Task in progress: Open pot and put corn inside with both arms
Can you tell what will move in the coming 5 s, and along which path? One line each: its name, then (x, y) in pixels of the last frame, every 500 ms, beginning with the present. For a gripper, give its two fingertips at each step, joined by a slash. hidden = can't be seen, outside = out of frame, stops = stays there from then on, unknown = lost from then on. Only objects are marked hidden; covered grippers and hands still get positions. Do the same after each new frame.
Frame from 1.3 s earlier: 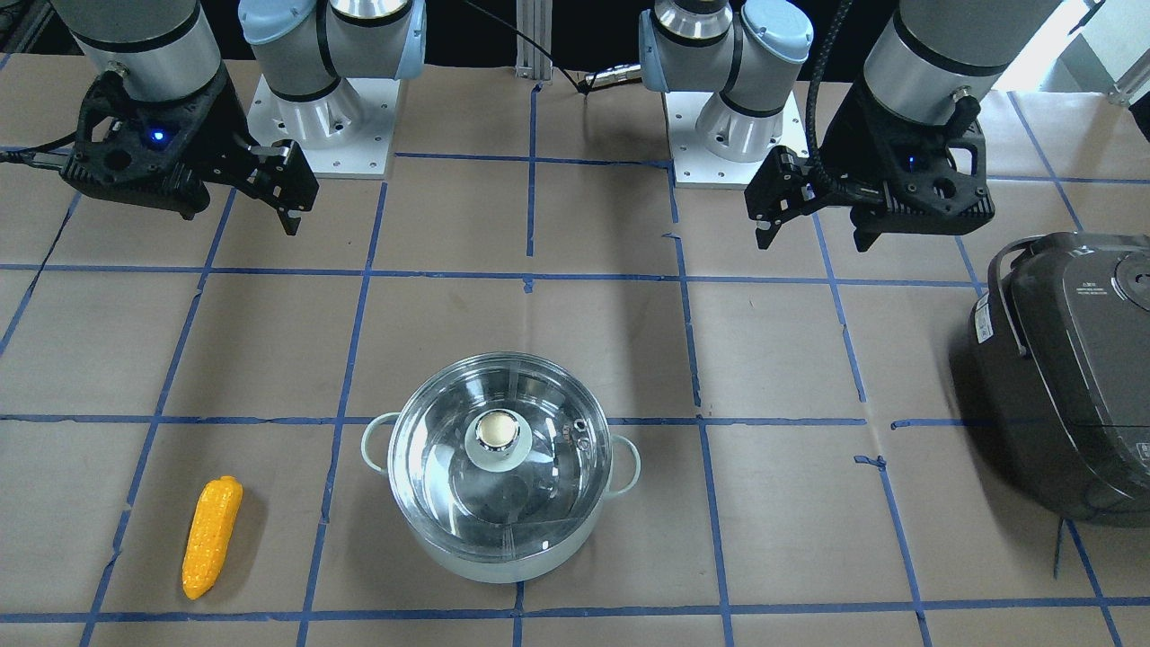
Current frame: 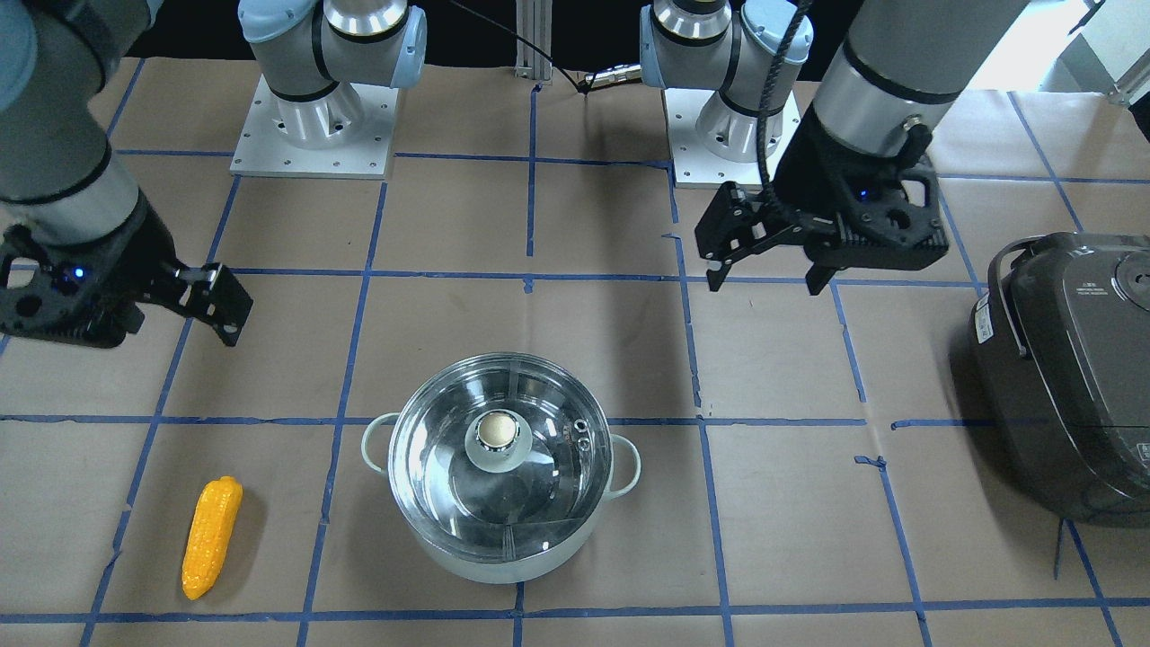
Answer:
yellow corn cob: (212, 536) (212, 536) (212, 536) (202, 532) (234, 512) (301, 479) (401, 469) (491, 464) stops
glass pot lid with knob: (498, 453) (498, 453) (498, 453) (493, 451) (541, 452) (629, 458) (748, 472) (854, 486) (838, 501) (822, 516) (815, 522)
robot's left gripper: (732, 314)/(642, 310) (577, 368)/(489, 369) (522, 417)/(440, 422) (518, 423)/(442, 428) (512, 429)/(467, 431) (601, 410)/(553, 412) (827, 439)/(779, 436) (873, 464)/(833, 460) (853, 491)/(817, 487) (842, 504)/(808, 497) (845, 503)/(803, 495)
robot's right gripper: (227, 404)/(139, 394) (223, 506)/(155, 500) (239, 534)/(179, 529) (223, 535)/(193, 534) (215, 486)/(180, 485) (311, 465)/(272, 467) (452, 454)/(417, 456) (513, 457)/(480, 457) (510, 461)/(480, 460) (513, 467)/(481, 466) (503, 421)/(433, 418)

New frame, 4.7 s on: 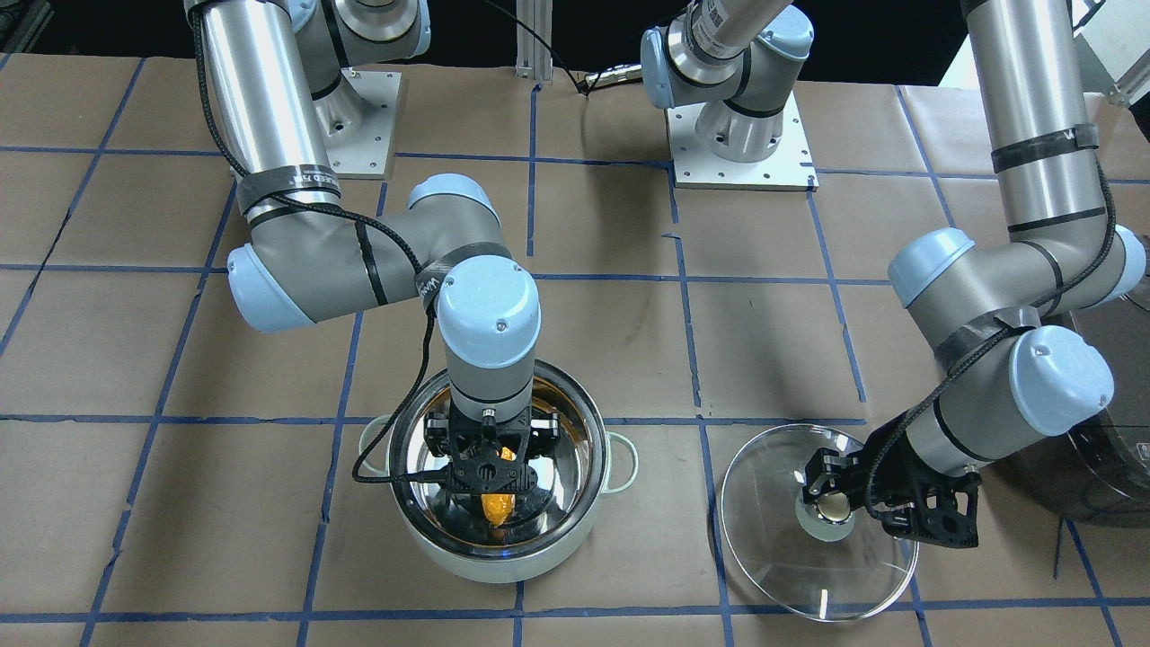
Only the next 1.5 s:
robot's left gripper: (840, 504)/(806, 498) (861, 501)/(802, 489) (891, 432)/(817, 419) (854, 313)/(771, 305)
robot's right gripper: (520, 461)/(467, 460) (461, 360)/(384, 354) (390, 241)/(311, 233) (381, 204)/(303, 196)

